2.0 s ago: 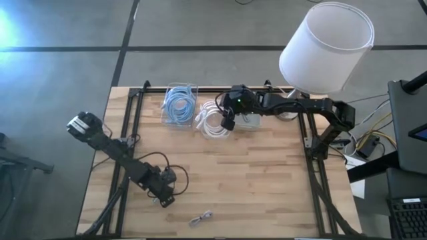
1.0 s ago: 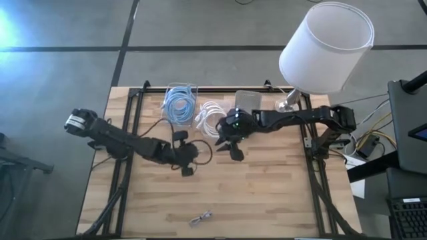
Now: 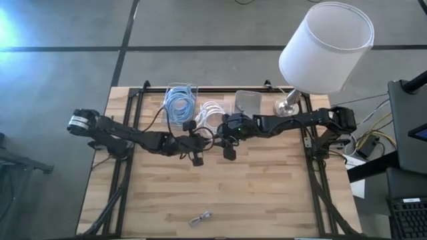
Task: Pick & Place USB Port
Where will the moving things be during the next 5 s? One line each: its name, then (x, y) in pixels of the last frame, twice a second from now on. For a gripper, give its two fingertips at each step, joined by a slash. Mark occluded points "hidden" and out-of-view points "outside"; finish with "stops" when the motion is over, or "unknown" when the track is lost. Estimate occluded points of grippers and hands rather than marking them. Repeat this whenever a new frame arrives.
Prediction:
bundled gray USB cable: (213, 140) (213, 139) (213, 138) (222, 135) (248, 116) (254, 107) (250, 107) (248, 109) (247, 110) stops
robot's left gripper: (210, 139)/(210, 140) (210, 138)/(211, 140) (211, 138)/(211, 140) (209, 135)/(211, 141) (209, 135)/(211, 141) (208, 135)/(211, 141) (208, 135)/(211, 141) (208, 135)/(211, 141) (209, 137)/(211, 143) (210, 157)/(210, 163) (206, 181)/(206, 187)
robot's right gripper: (213, 144)/(213, 139) (211, 140)/(211, 139) (212, 140)/(212, 139) (222, 136)/(222, 135) (248, 112)/(248, 111) (257, 103)/(257, 103) (250, 107)/(250, 106) (245, 108)/(247, 106) (243, 106)/(246, 102) (235, 104)/(238, 99) (233, 102)/(235, 97)

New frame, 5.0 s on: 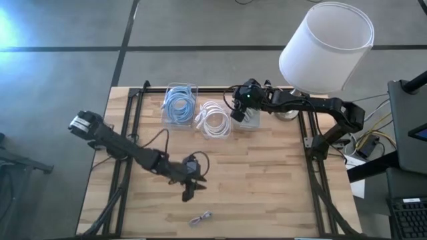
robot's left gripper: (206, 181)/(206, 187) (205, 198)/(205, 205) (200, 215)/(199, 221) (208, 212)/(207, 219) (210, 214)/(209, 222) (206, 219)/(205, 225) (205, 218)/(205, 224) (199, 198)/(199, 201) (202, 188)/(202, 188) (200, 174)/(200, 174) (204, 153)/(204, 153)
robot's right gripper: (233, 102)/(235, 97) (232, 101)/(235, 96) (232, 101)/(234, 96) (231, 101)/(234, 95) (231, 100)/(234, 95) (231, 100)/(234, 95) (231, 100)/(234, 95) (231, 100)/(233, 95) (231, 100)/(233, 95) (227, 118)/(227, 113) (231, 137)/(231, 133)

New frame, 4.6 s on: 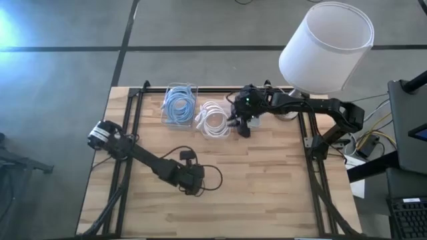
bundled gray USB cable: hidden hidden (217, 149) (219, 145) (221, 141) (222, 137) (224, 135) (229, 129) (246, 113) stops
robot's left gripper: (199, 171)/(199, 171) (206, 151)/(206, 151) (213, 140)/(213, 140) (216, 135)/(216, 136) (217, 133)/(217, 133) (220, 131)/(220, 131) (221, 131)/(221, 132) (217, 130)/(219, 135) stops
robot's right gripper: (227, 125)/(227, 120) (230, 137)/(230, 133) (225, 143)/(225, 140) (223, 139)/(224, 135) (221, 138)/(222, 134) (221, 137)/(221, 134) (221, 135)/(221, 135) (224, 133)/(224, 133) (248, 106)/(249, 105) stops

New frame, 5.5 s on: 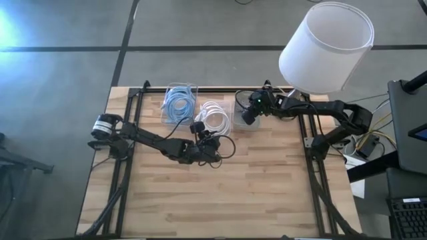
robot's left gripper: (216, 130)/(219, 135) (216, 130)/(219, 135) (215, 128)/(218, 133) (192, 112)/(196, 117) (168, 108)/(173, 112) (160, 109)/(166, 112) (160, 111)/(165, 115) (161, 119)/(163, 125) (158, 129)/(158, 136) (163, 139)/(163, 145) (164, 142)/(164, 148)
robot's right gripper: (247, 108)/(250, 106) (248, 109)/(252, 106) (247, 112)/(250, 108) (246, 122)/(246, 122) (254, 133)/(254, 133) (269, 131)/(269, 131) (270, 130)/(270, 130) (269, 131)/(269, 131) (269, 133)/(269, 133) (271, 134)/(271, 134) (269, 136)/(269, 136)

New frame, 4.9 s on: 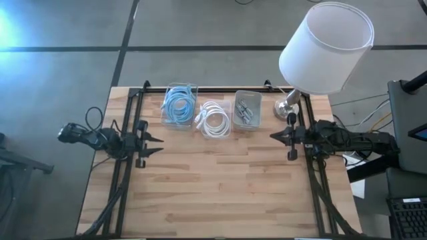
robot's right gripper: (270, 136)/(270, 136) (269, 138)/(269, 138) (268, 138)/(268, 138) (267, 143)/(267, 143) stops

